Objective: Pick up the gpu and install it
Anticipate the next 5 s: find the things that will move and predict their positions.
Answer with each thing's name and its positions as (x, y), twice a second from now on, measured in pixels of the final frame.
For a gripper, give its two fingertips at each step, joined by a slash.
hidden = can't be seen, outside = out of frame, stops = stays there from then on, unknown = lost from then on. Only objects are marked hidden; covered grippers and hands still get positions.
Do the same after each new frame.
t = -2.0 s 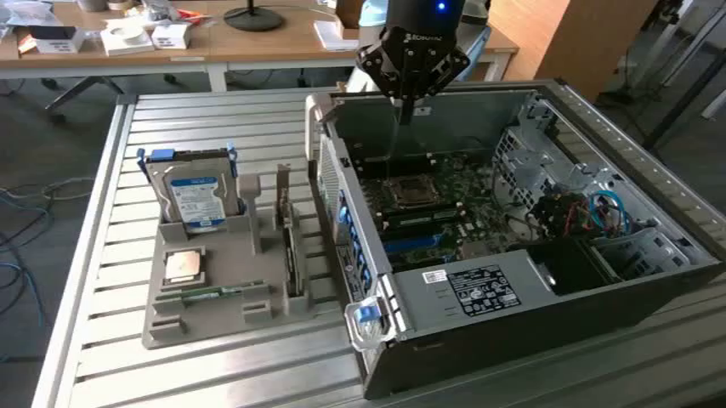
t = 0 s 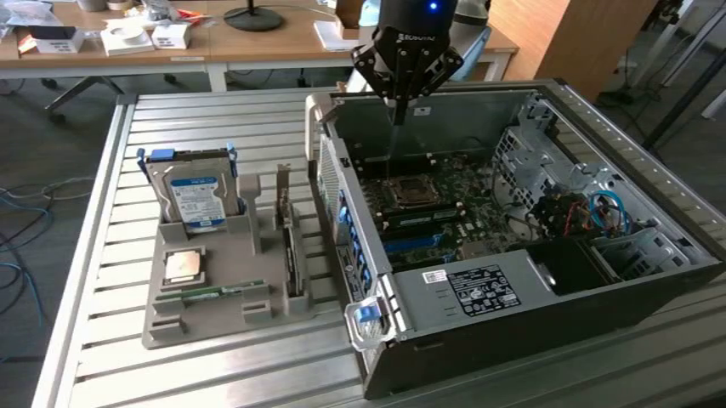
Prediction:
gripper: (396, 118)/(395, 118) (390, 118)/(390, 119) (382, 119)/(382, 119) (374, 120)/(373, 120) (365, 121)/(365, 121) (356, 122)/(355, 122) (347, 123)/(346, 123) (336, 124)/(335, 124) (326, 125)/(325, 125) (316, 127)/(315, 127) (307, 128)/(307, 128)

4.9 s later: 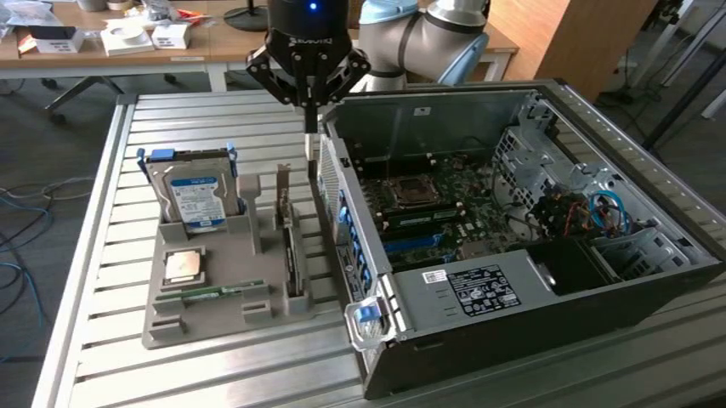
gripper: (309, 127)/(309, 127) (302, 128)/(301, 128) (295, 129)/(294, 129) (291, 130)/(290, 130) (290, 130)/(290, 130) (290, 130)/(290, 130) (291, 131)/(290, 131) (291, 135)/(290, 135) (290, 139)/(289, 139) (289, 144)/(289, 144) (289, 147)/(288, 147)

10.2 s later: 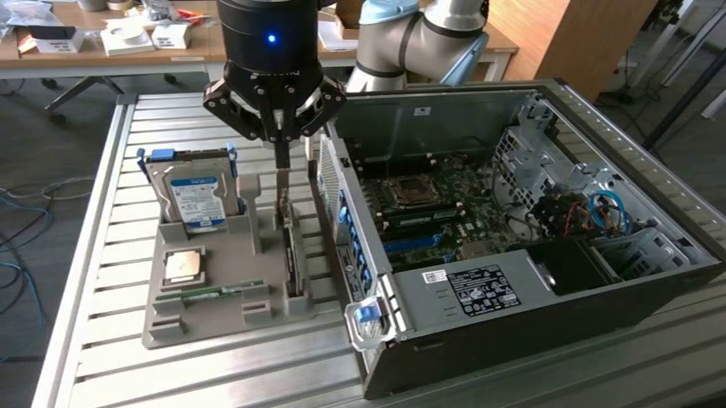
gripper: (283, 162)/(282, 163) (283, 162)/(282, 163) (289, 162)/(276, 163) (297, 161)/(267, 163) (297, 163)/(268, 165) (298, 168)/(268, 170) (298, 173)/(269, 175) (298, 179)/(270, 181) (298, 184)/(270, 187) (299, 190)/(271, 192) (299, 195)/(272, 197)

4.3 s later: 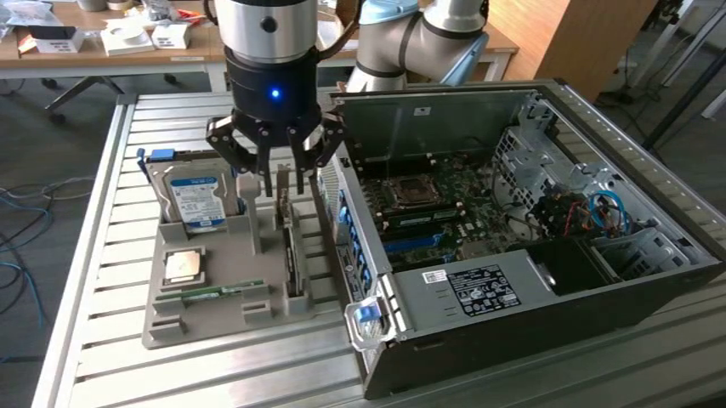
gripper: (298, 188)/(271, 190) (299, 193)/(271, 195) (299, 198)/(272, 200) (299, 203)/(273, 206) (299, 208)/(273, 211) (300, 213)/(274, 215) (300, 218)/(274, 220) (300, 222)/(275, 225) (300, 226)/(275, 229) stops

